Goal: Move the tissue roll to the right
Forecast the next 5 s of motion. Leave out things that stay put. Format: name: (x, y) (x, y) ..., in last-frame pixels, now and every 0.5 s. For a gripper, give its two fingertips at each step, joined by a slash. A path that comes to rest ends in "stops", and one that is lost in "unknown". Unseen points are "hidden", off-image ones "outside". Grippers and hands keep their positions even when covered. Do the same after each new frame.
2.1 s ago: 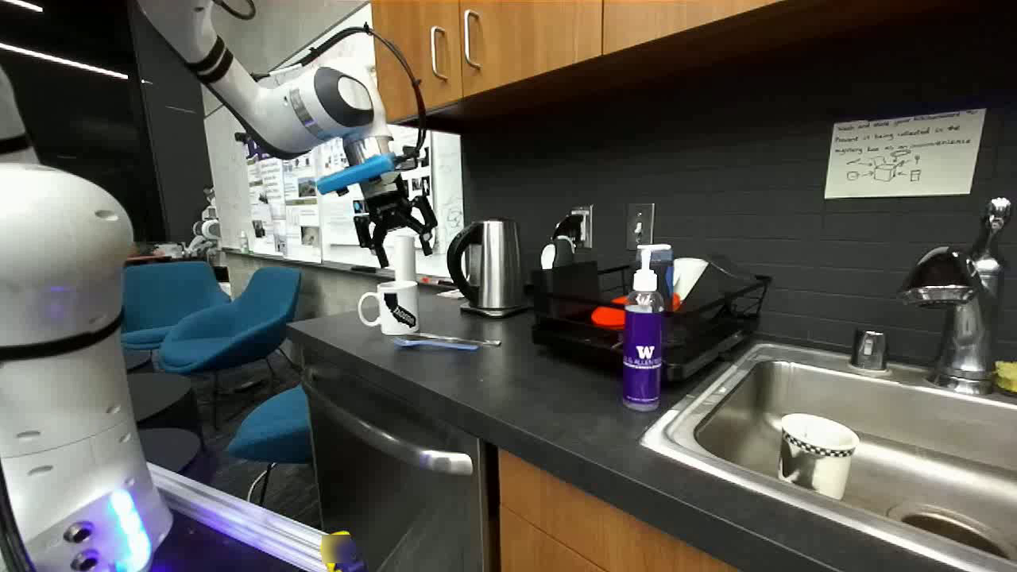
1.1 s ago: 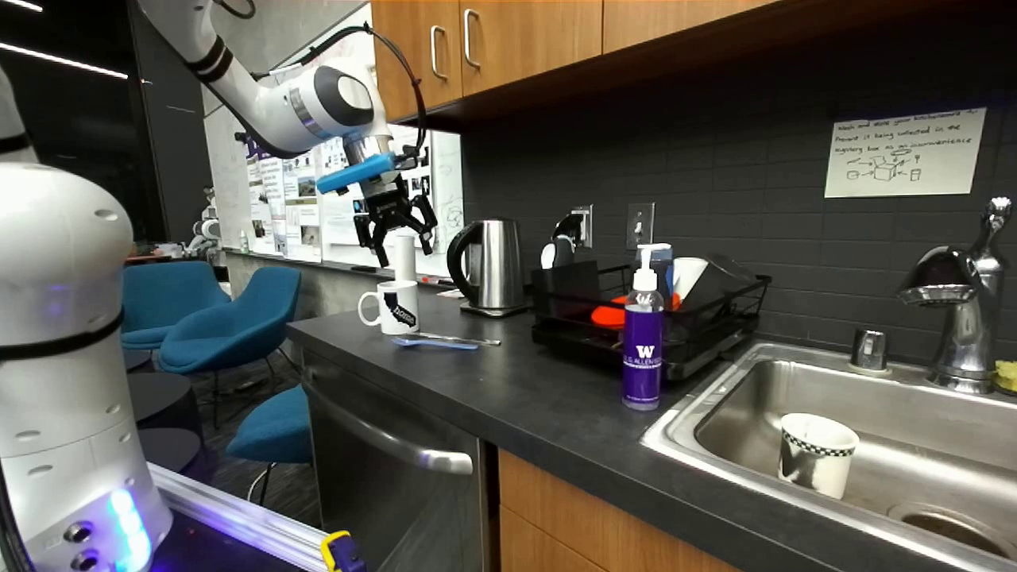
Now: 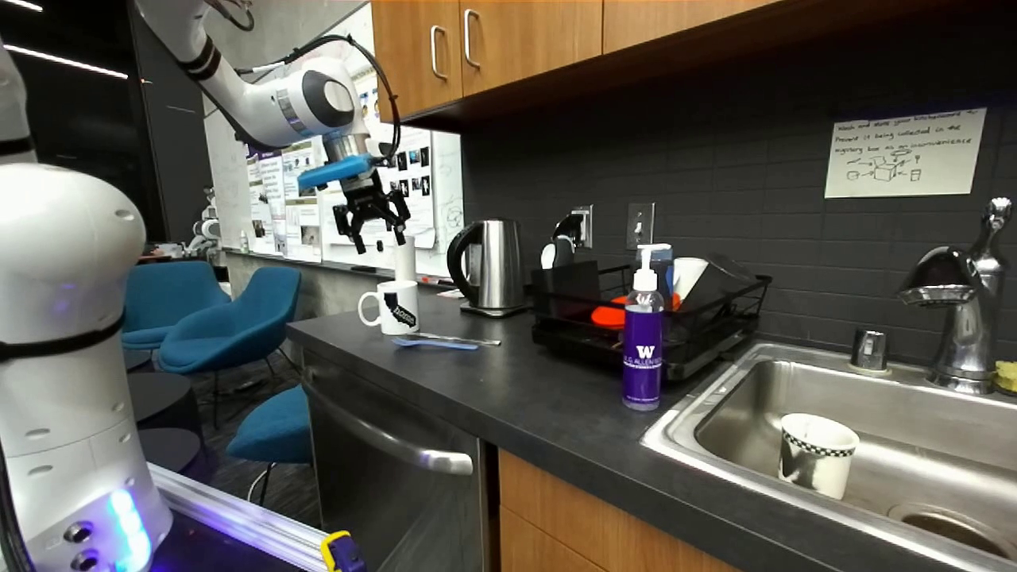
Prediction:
gripper: (402, 247)/(365, 255) (394, 245)/(359, 252) (402, 226)/(368, 233) (403, 226)/(369, 232) (402, 229)/(368, 234) (404, 229)/(370, 233) (404, 229)/(371, 233) (405, 229)/(388, 231) (405, 232)/(405, 232) stops

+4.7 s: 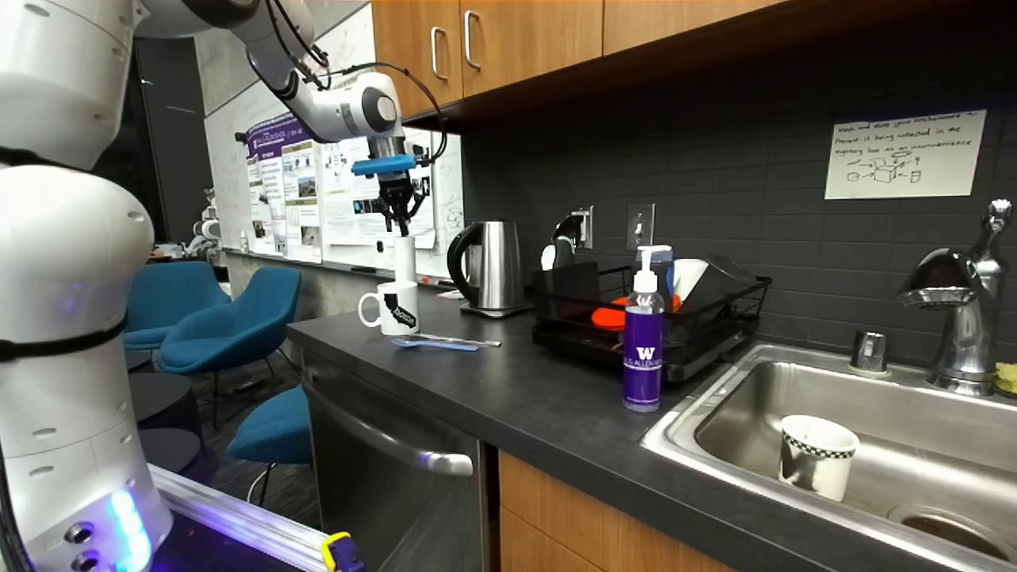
white tissue roll: (407, 275) (407, 275) (407, 275) (407, 275) (407, 273) (397, 269) (370, 270) (362, 270) (353, 269) (353, 268) (384, 266)
gripper: (406, 236)/(405, 236) (405, 241)/(405, 241) (405, 246)/(405, 246) (409, 246)/(401, 247) (409, 244)/(400, 245) (400, 239)/(391, 240) (373, 239)/(363, 240) (341, 237)/(330, 238) (335, 233)/(324, 234) (357, 230)/(346, 231) (389, 224)/(377, 225)

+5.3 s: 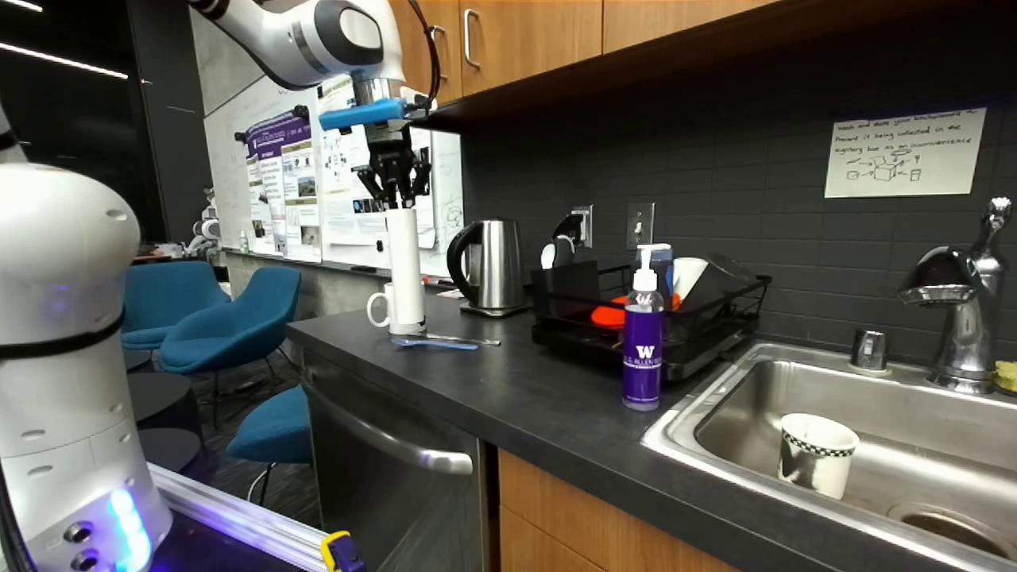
white tissue roll: (405, 265) (437, 271) (466, 277) (496, 282) (526, 286) (553, 290) (570, 296) (585, 302) (591, 309) stops
gripper: (410, 224)/(398, 225) (441, 226)/(429, 228) (467, 228)/(455, 230) (501, 232)/(488, 233) (534, 232)/(521, 233) (561, 236)/(548, 238) (579, 243)/(565, 244) (593, 245)/(579, 246) (602, 253)/(588, 254) stops

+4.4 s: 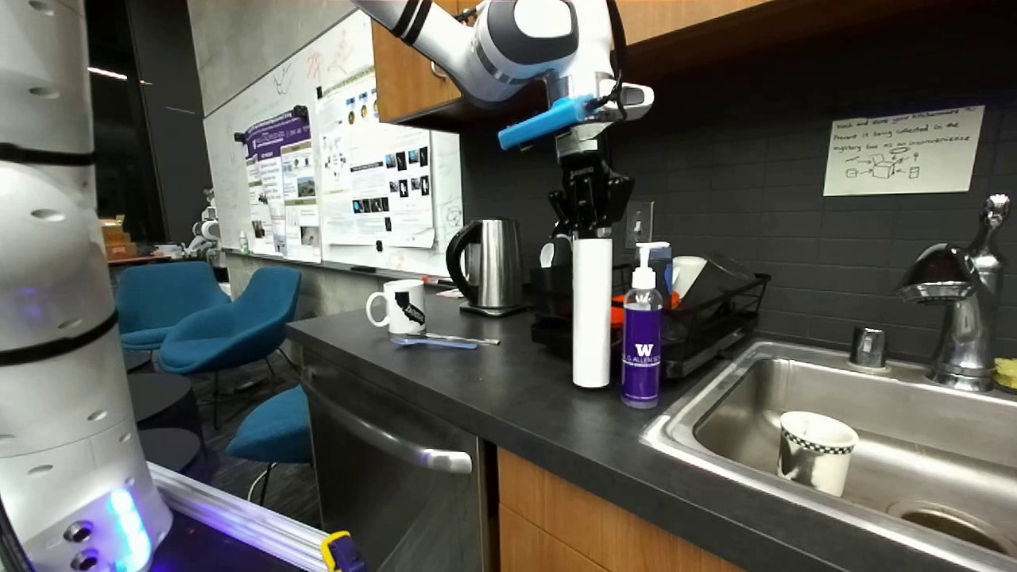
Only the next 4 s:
gripper: (601, 257)/(588, 258) (603, 259)/(590, 260) (598, 257)/(597, 257) (603, 238)/(603, 238) (594, 218)/(593, 218) (546, 220)/(545, 220) (508, 217)/(507, 217) (481, 220)/(481, 220) (468, 220)/(460, 221)

